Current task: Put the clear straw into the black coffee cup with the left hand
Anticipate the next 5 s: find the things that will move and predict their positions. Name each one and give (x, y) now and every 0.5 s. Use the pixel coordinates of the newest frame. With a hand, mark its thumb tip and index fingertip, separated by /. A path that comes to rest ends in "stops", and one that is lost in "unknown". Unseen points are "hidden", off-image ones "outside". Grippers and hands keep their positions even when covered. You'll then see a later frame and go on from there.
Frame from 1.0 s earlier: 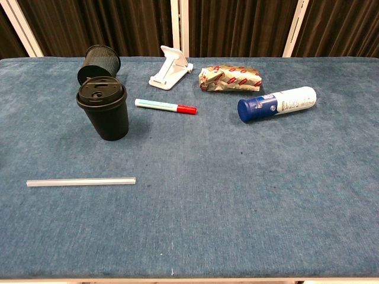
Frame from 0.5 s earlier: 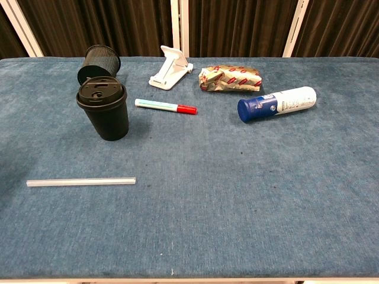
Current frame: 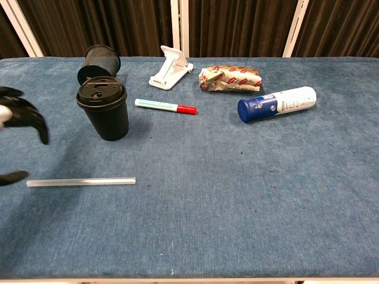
clear straw: (81, 182) (81, 182) (81, 182) (81, 182) (62, 164) (23, 43) (52, 6) (90, 23) (92, 35) (92, 45) (97, 82)
left five-fingered robot hand: (27, 174)/(46, 143) (60, 185)/(74, 163) (76, 191)/(86, 175) (79, 189)/(85, 180) (63, 170)/(67, 162) outside (56, 2)/(61, 1) (88, 20)/(90, 12) (91, 34)/(93, 26) (91, 44)/(93, 36) (88, 54)/(92, 43)

